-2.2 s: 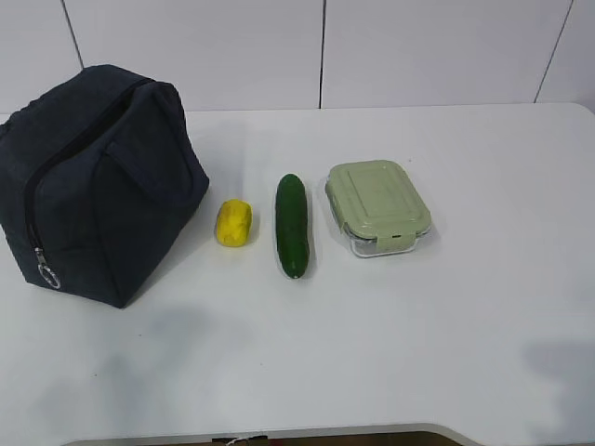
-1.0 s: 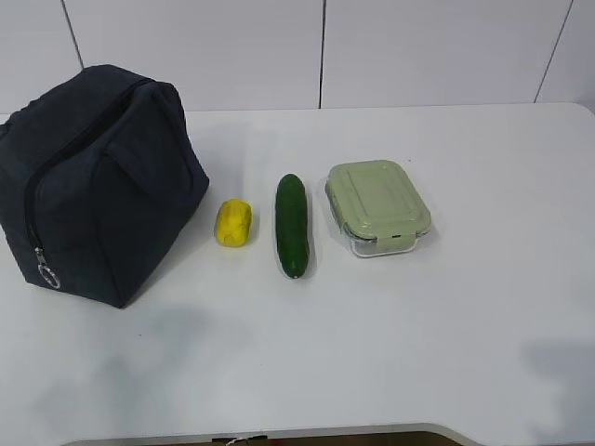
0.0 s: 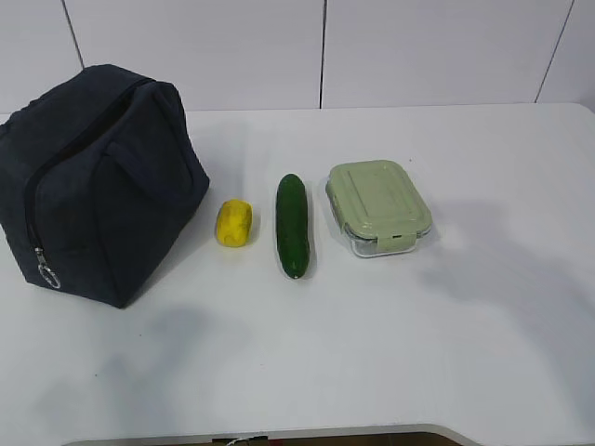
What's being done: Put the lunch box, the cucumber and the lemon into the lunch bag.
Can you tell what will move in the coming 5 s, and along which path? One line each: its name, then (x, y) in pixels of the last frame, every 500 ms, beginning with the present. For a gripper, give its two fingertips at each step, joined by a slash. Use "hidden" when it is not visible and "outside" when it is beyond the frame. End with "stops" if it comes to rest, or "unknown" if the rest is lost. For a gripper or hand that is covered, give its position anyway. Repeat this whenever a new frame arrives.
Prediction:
robot's right gripper: outside (498, 74)/(533, 83) (433, 123)/(458, 130) (442, 135)/(460, 150) (428, 167)/(447, 182) (408, 169)/(428, 187) (395, 180)/(416, 197) (394, 180)/(415, 197) (393, 186)/(414, 202) (390, 191)/(410, 207) (390, 189)/(405, 202)

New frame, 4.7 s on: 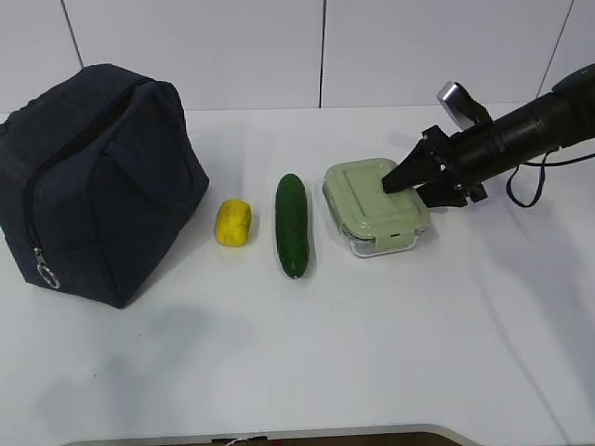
green-lidded lunch box: (376, 206) (373, 205) (372, 205) (372, 201) (374, 181) (370, 143) (368, 123) (368, 111) (341, 93) (285, 83) (230, 73)
robot's left gripper: outside outside outside outside outside outside outside/(19, 55) (35, 93)/(65, 81) (50, 113)/(78, 103) (73, 128)/(83, 124) (87, 119)/(88, 118)
robot's right gripper: (390, 190)/(407, 205) (390, 189)/(404, 202) (390, 188)/(404, 201) (390, 184)/(405, 199) (392, 156)/(406, 171) (390, 113)/(402, 132) (389, 104)/(402, 124) (390, 96)/(402, 117) (385, 70)/(396, 93) (319, 70)/(331, 95) (263, 53)/(275, 82)

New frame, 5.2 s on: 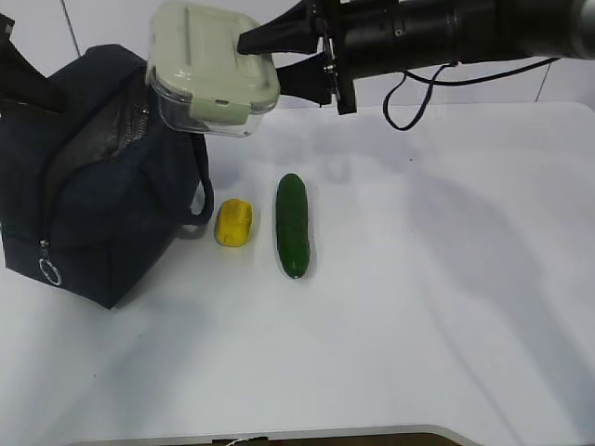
dark blue lunch bag: (100, 178) (118, 191) (113, 190) (113, 190) (112, 193) (110, 196) (101, 196) (88, 194) stops
green-lidded lunch box: (212, 70) (161, 80) (168, 126) (146, 170) (134, 191) (123, 206) (110, 205) (94, 203) stops
robot's left gripper: (86, 109)/(86, 109) (116, 114)/(116, 114) (119, 114)/(119, 114) (125, 110)/(126, 109) (127, 108)/(128, 107) (118, 128)/(118, 127) (67, 130)/(67, 130) (43, 134)/(44, 133) (43, 134)/(44, 134) (46, 130)/(47, 129) (47, 129)/(47, 129)
robot's right gripper: (241, 44)/(253, 75) (195, 54)/(212, 83) (211, 96)/(232, 114) (169, 151)/(194, 164) (135, 140)/(164, 152) (112, 145)/(145, 158) (147, 146)/(178, 147) (239, 135)/(269, 132) (272, 156)/(306, 159) (284, 174)/(325, 177) (279, 184)/(320, 187)

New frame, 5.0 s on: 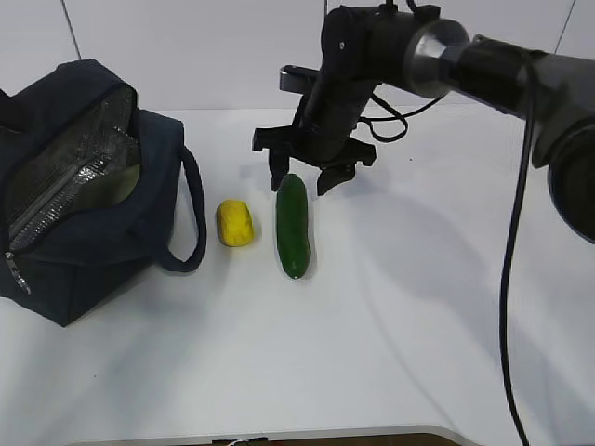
green cucumber: (292, 226) (292, 226) (292, 226) (292, 226) (292, 218) (253, 135) (181, 154) (108, 177) (83, 168) (83, 175) (63, 193)
robot's left gripper: (47, 129)/(47, 129) (47, 129)/(47, 129) (47, 129)/(47, 129) (47, 129)/(47, 129) (47, 129)/(48, 128) (48, 128)/(48, 128) (48, 127)/(49, 127) (52, 123)/(52, 122) (52, 121)/(53, 120) (58, 112)/(58, 111) (38, 136)/(38, 136)
robot's right gripper: (280, 183)/(320, 186) (278, 191)/(317, 194) (277, 190)/(315, 193) (276, 192)/(313, 194) (280, 199)/(309, 201) (240, 104)/(270, 112) (134, 65)/(166, 87) (89, 135)/(122, 155) (83, 109)/(107, 136) (81, 112)/(115, 143) (63, 96)/(103, 126)

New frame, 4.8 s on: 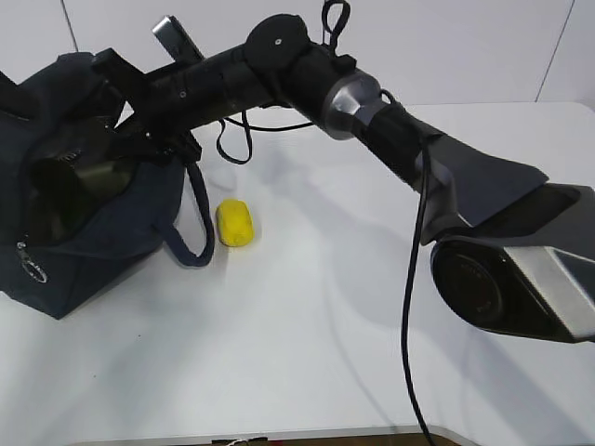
dark blue lunch bag: (84, 185) (70, 190) (51, 194) (46, 196) stops
robot's left gripper: (53, 119)/(54, 119) (8, 134)/(9, 134) outside outside stops
robot's right gripper: (73, 114)/(110, 145) (104, 129)/(146, 145) (103, 105)/(147, 120) (135, 111)/(177, 117) (188, 120)/(225, 113) (198, 113)/(234, 104) (200, 107)/(237, 99) (232, 179)/(268, 168) (217, 184)/(259, 174) (219, 210)/(260, 199) (219, 220)/(259, 209)

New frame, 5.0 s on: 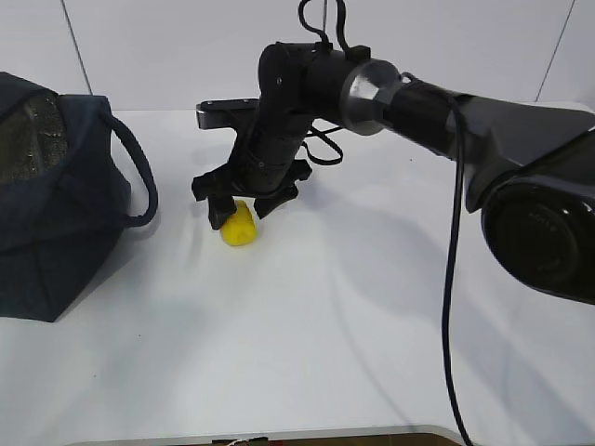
yellow lemon: (237, 222) (197, 162) (156, 102) (67, 76) (28, 94) (26, 136) (8, 189) stops
robot's right gripper: (219, 220)/(259, 209) (226, 215)/(251, 209) (179, 102)/(208, 100) (35, 50)/(70, 51) (13, 99)/(49, 92) (16, 113)/(64, 99) (72, 137)/(120, 119) (88, 114)/(140, 99) (82, 93)/(144, 103) (88, 99)/(132, 109) (84, 146)/(126, 155)

